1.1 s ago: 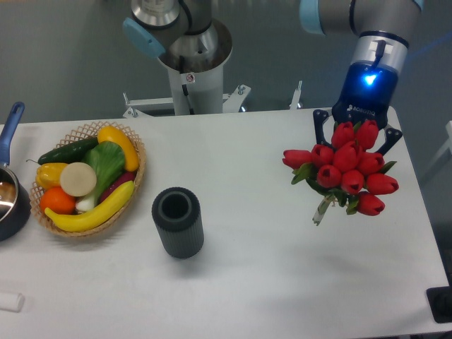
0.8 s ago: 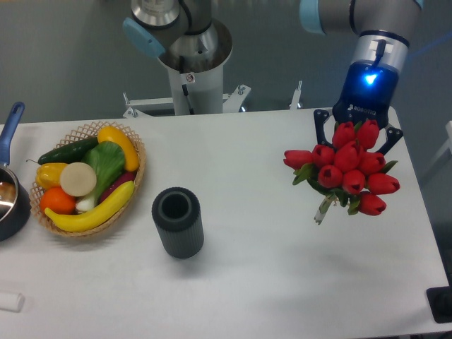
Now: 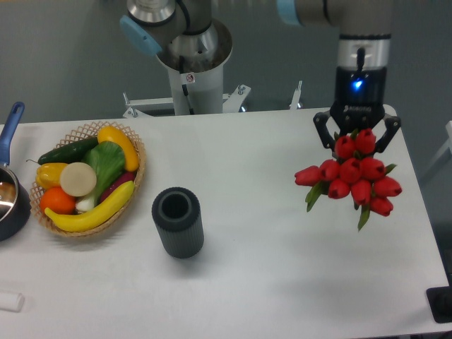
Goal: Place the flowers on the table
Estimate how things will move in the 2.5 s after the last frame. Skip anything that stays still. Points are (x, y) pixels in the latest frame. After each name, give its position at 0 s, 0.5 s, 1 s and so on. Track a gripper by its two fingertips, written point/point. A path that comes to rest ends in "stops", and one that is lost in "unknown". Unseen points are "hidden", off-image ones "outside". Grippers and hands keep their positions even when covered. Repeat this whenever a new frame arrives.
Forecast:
red tulip bouquet: (351, 174) (333, 198) (312, 226) (296, 246) stops
gripper: (364, 170)/(341, 168) (348, 188)/(329, 185) (327, 214)/(311, 209) (313, 235)/(298, 229) (326, 242)/(291, 227) (350, 233)/(307, 223)

